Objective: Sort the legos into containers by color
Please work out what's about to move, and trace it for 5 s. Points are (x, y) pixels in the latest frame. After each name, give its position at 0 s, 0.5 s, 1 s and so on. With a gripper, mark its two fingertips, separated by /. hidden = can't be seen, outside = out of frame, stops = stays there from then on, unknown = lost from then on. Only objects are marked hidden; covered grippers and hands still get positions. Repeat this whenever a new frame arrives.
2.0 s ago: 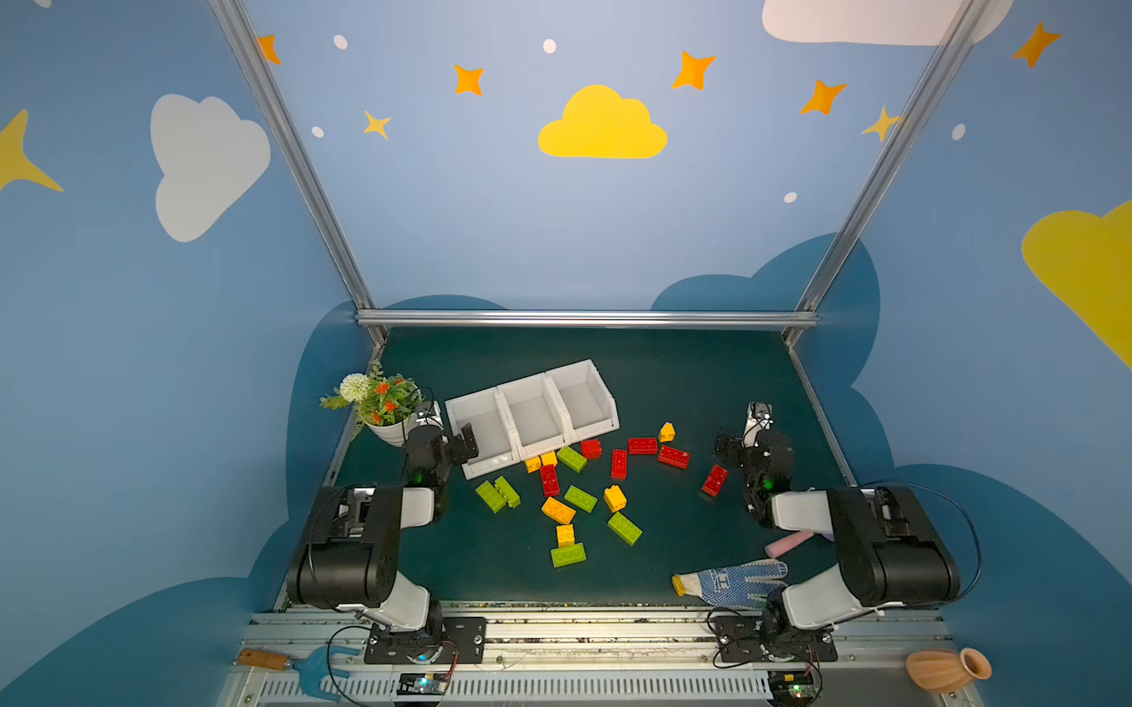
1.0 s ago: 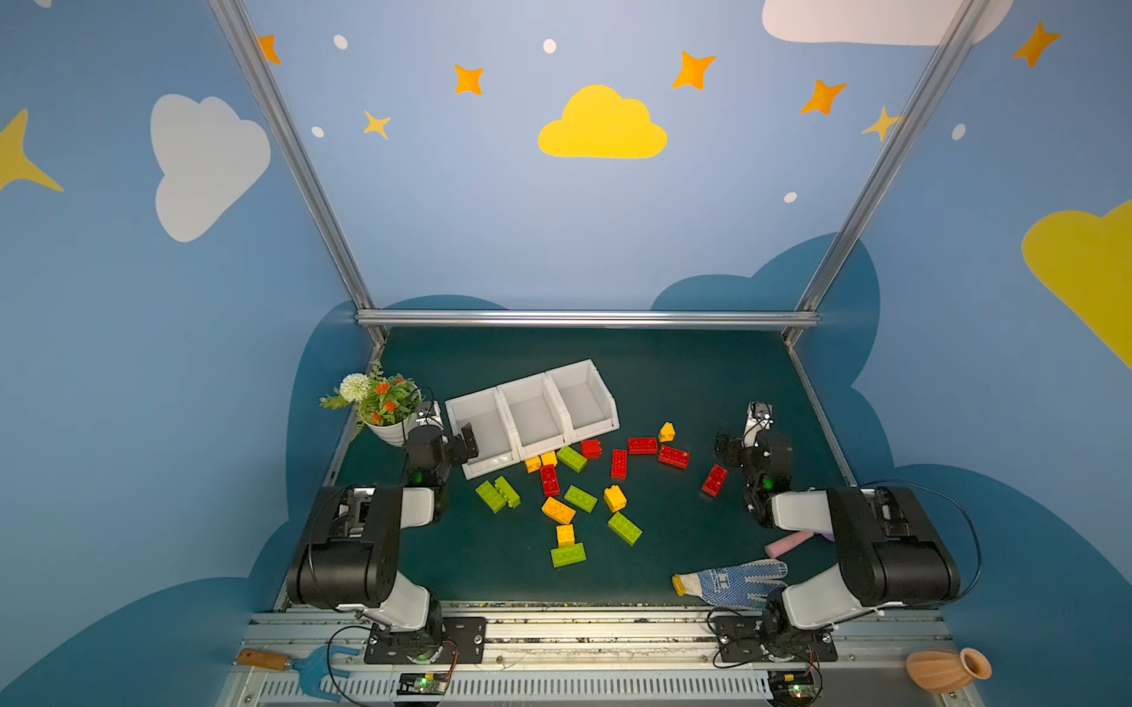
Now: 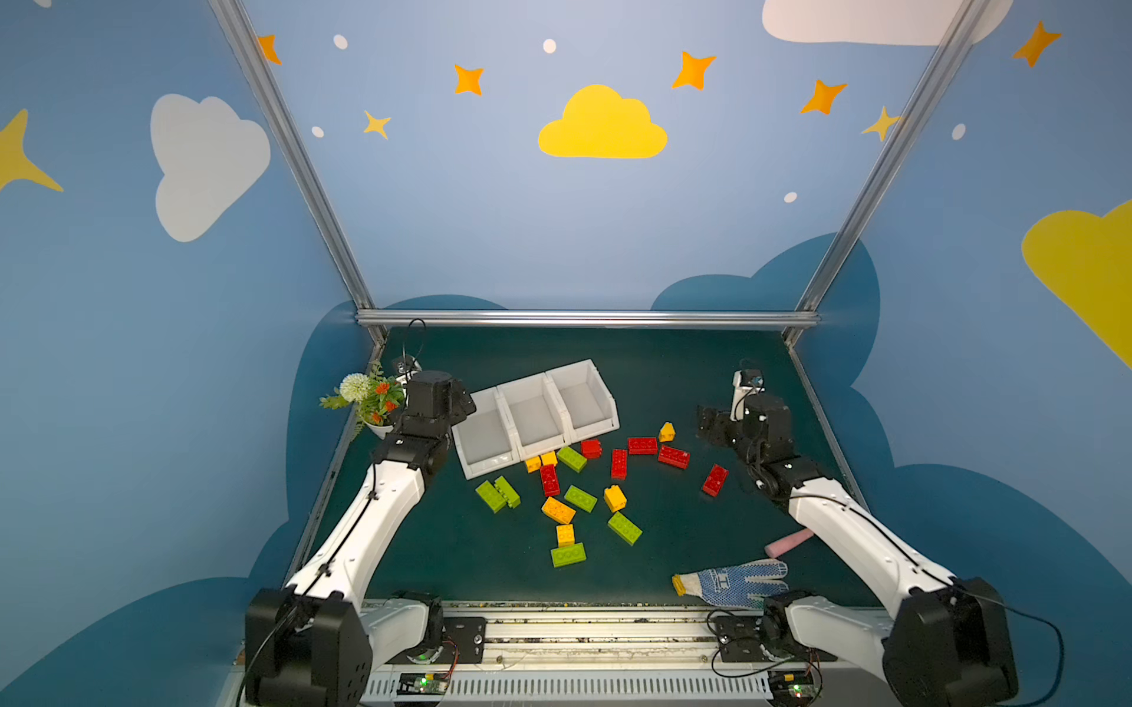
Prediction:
green lego brick: (490, 497) (490, 497) hidden hidden hidden hidden hidden hidden (480, 449) stops
robot's left gripper: (412, 406)/(457, 389) (443, 489)/(476, 468) (466, 512)/(491, 493) (477, 510)/(502, 493) (482, 507)/(497, 497) (478, 498)/(489, 492) (485, 444)/(497, 439) (472, 441)/(482, 436) (467, 445)/(486, 436) (451, 436)/(493, 416) (443, 460)/(487, 447)
robot's right gripper: (702, 407)/(744, 411) (651, 446)/(691, 436) (654, 457)/(694, 447) (653, 460)/(694, 451) (653, 461)/(693, 451) (652, 463)/(692, 453) (654, 465)/(694, 458) (654, 464)/(694, 457) (652, 468)/(691, 459) (637, 486)/(674, 469) (630, 528)/(663, 502)

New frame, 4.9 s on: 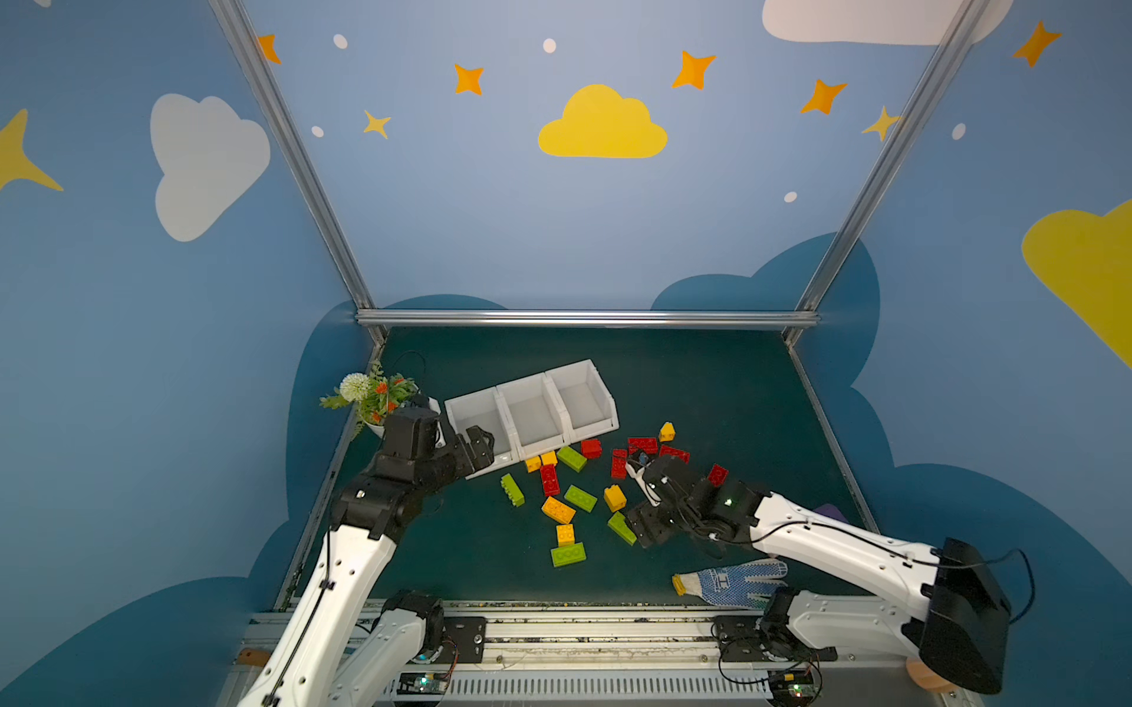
green lego brick: (624, 527) hidden hidden hidden hidden hidden (483, 426) (497, 442) stops
robot's left gripper: (447, 455)/(491, 440) (437, 468)/(482, 457) (437, 469)/(483, 457) (435, 468)/(481, 456) (405, 470)/(453, 455) (383, 476)/(433, 455) (382, 480)/(431, 458) (386, 479)/(436, 458) (410, 474)/(459, 457) (455, 486)/(500, 470) (483, 493)/(523, 478)
robot's right gripper: (630, 521)/(664, 496) (623, 537)/(654, 510) (617, 533)/(629, 522) (618, 528)/(626, 520) (573, 486)/(582, 478) (509, 458)/(518, 451) (477, 428)/(486, 422) (482, 421)/(504, 408) (556, 420)/(585, 403) (639, 468)/(677, 456) (671, 464)/(710, 464)

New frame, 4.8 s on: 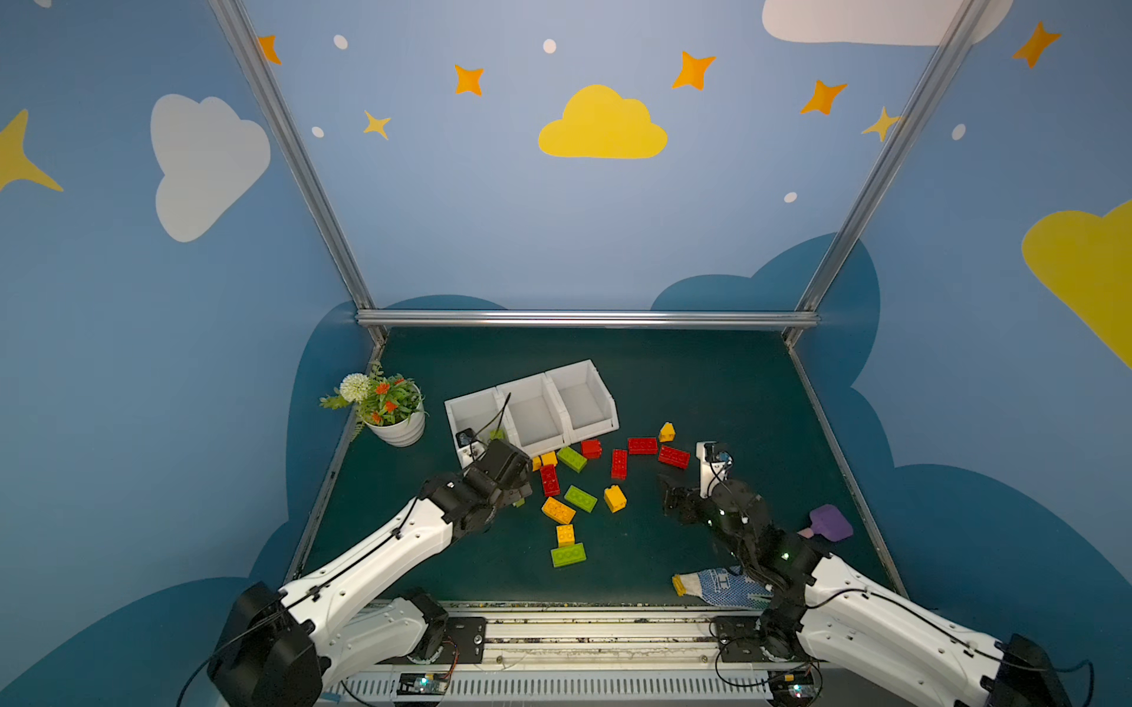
green lego brick: (511, 490) hidden hidden hidden (516, 490) (516, 490) (516, 490) (518, 491) hidden hidden (485, 440)
robot's left gripper: (475, 490)/(519, 476) (493, 492)/(527, 477) (503, 495)/(522, 487) (511, 487)/(522, 483) (504, 478)/(514, 474) (485, 462)/(497, 457) (502, 477)/(524, 469) (516, 486)/(526, 483) (517, 480)/(525, 478) (491, 452)/(500, 449) (482, 434)/(489, 430)

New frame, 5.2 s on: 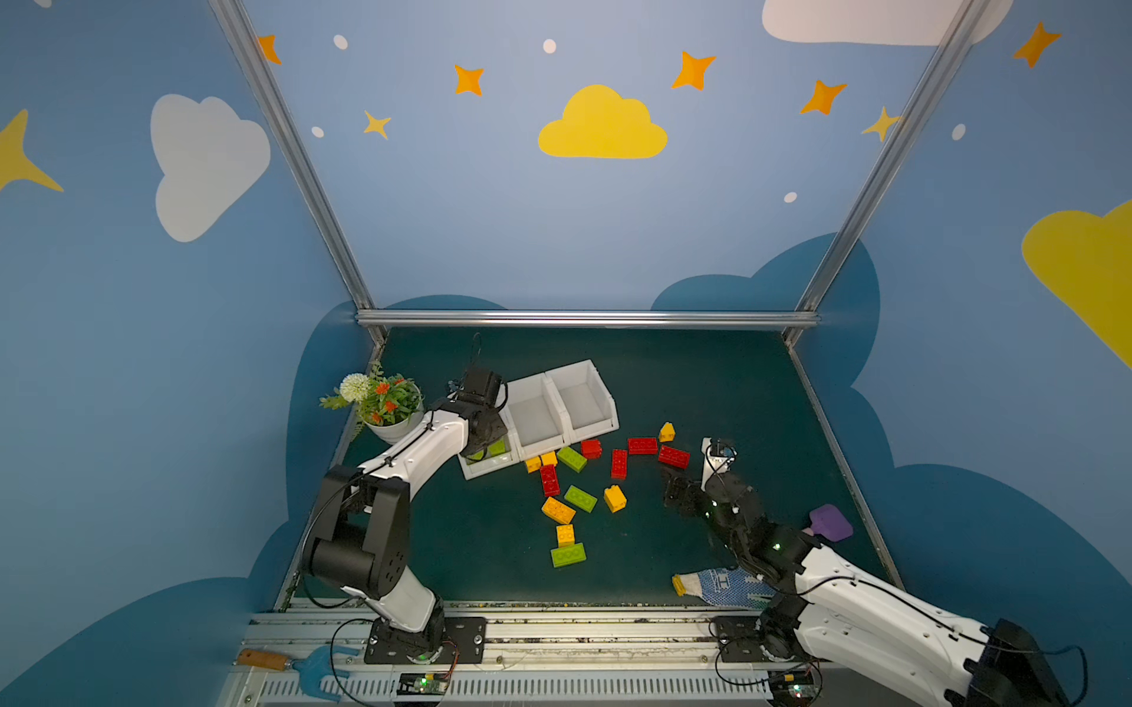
green lego brick: (571, 458) (571, 458) (571, 458) (571, 458) (571, 457) (571, 456) (573, 457) (580, 464) (567, 461) (535, 445) (500, 429)
robot's left gripper: (480, 436)/(489, 432) (476, 430)/(496, 419) (452, 435)/(484, 421) (438, 462)/(478, 453) (443, 462)/(484, 454) (448, 462)/(488, 455) (448, 463)/(489, 456) (445, 463)/(487, 456) (439, 464)/(485, 456) (437, 465)/(482, 457) (425, 465)/(471, 457)
robot's right gripper: (667, 468)/(706, 470) (648, 467)/(685, 465) (595, 476)/(615, 465) (572, 486)/(590, 471) (569, 467)/(586, 455) (568, 466)/(584, 454) (568, 464)/(576, 458) (583, 477)/(591, 470) (576, 481)/(584, 475) (531, 450)/(539, 444) (502, 438)/(510, 432)

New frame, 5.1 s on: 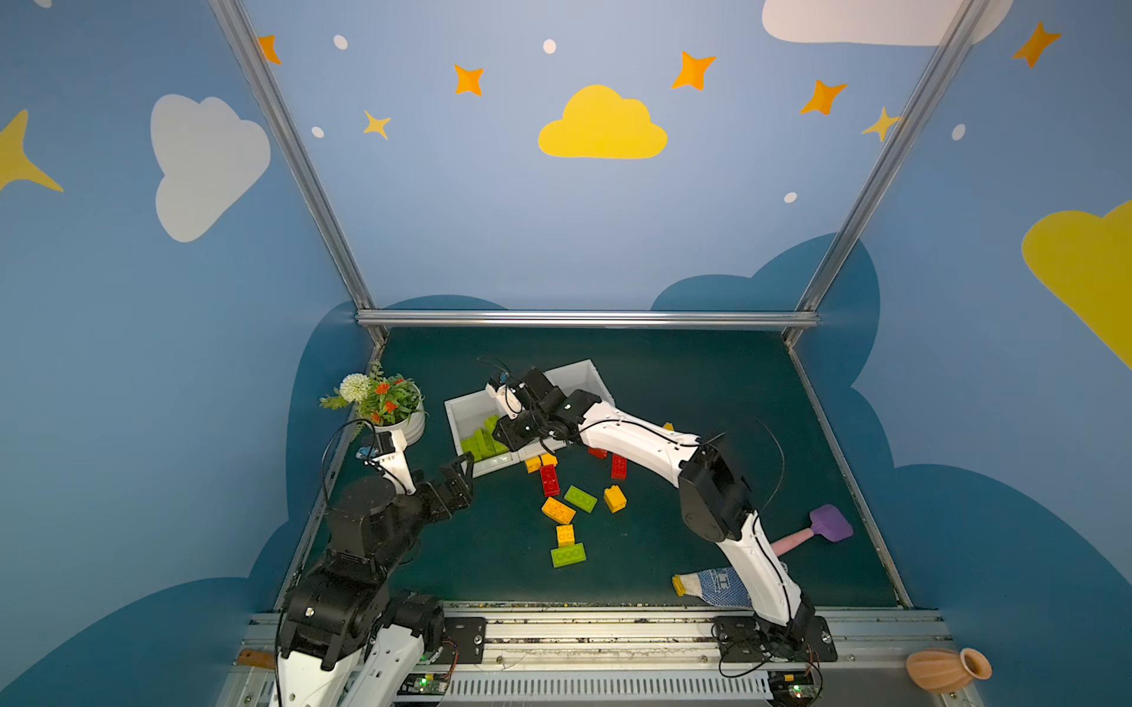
green lego brick: (568, 555) (568, 555) (568, 555) (568, 555) (568, 555) hidden hidden hidden hidden hidden (481, 440)
robot's left gripper: (424, 465)/(471, 457) (423, 465)/(470, 457) (465, 468)/(509, 468) (501, 499)/(547, 511) (513, 529)/(561, 529) (539, 543)/(585, 540) (555, 553)/(592, 550) (559, 554)/(586, 551) (545, 513)/(572, 508) (490, 459)/(516, 449) (469, 434)/(493, 422)
robot's right gripper: (495, 434)/(504, 428) (475, 426)/(491, 417) (518, 426)/(538, 414) (622, 448)/(652, 442) (685, 460)/(724, 468) (693, 463)/(732, 473) (694, 462)/(733, 472) (693, 462)/(731, 473) (688, 465)/(727, 474) (679, 468)/(716, 476) (672, 468)/(708, 474)

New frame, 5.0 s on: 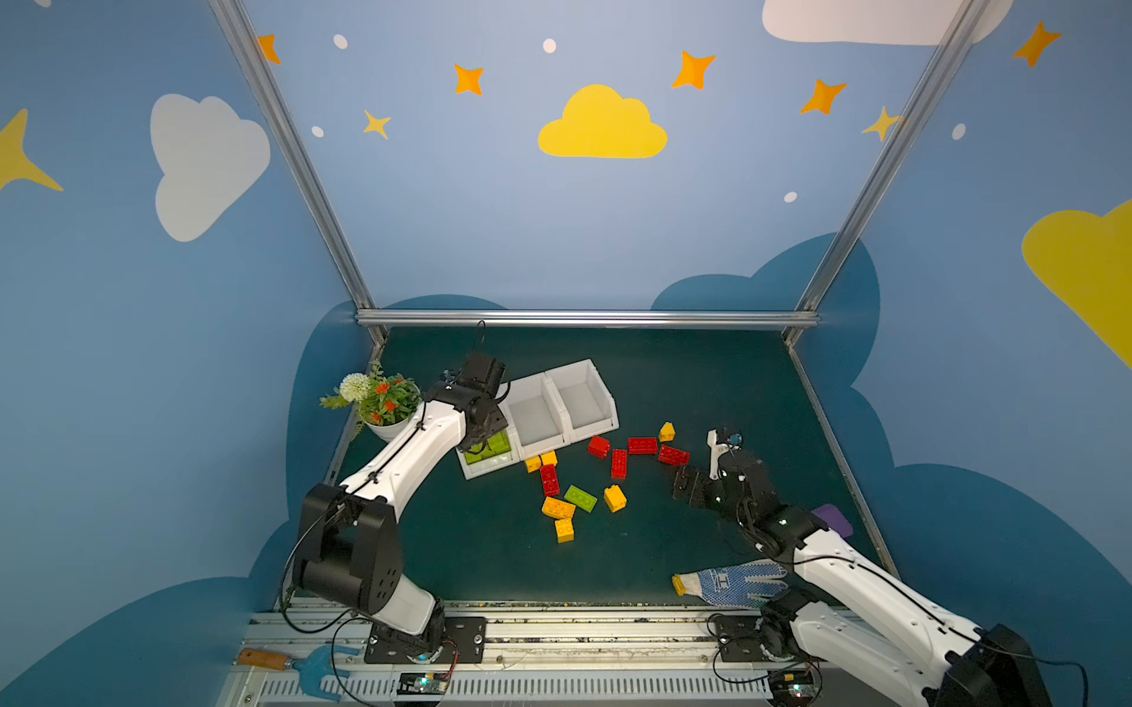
green lego brick: (580, 498) (580, 498) (580, 498) (580, 498) (580, 498) (580, 498) (580, 498) (581, 496) (580, 492) (555, 471) (515, 440)
robot's left gripper: (469, 434)/(493, 422) (469, 421)/(492, 411) (462, 412)/(499, 396) (446, 435)/(491, 419) (437, 465)/(482, 456) (434, 465)/(480, 457) (432, 465)/(479, 457) (432, 465)/(479, 456) (432, 465)/(478, 456) (413, 468)/(462, 456) (391, 475)/(441, 455)
robot's right gripper: (672, 468)/(708, 474) (669, 471)/(706, 474) (664, 472)/(698, 470) (621, 470)/(650, 457) (585, 488)/(609, 466) (578, 496)/(597, 476) (577, 505)/(594, 486) (579, 508)/(593, 492) (582, 503)/(589, 495) (554, 473)/(561, 465) (505, 444)/(513, 437)

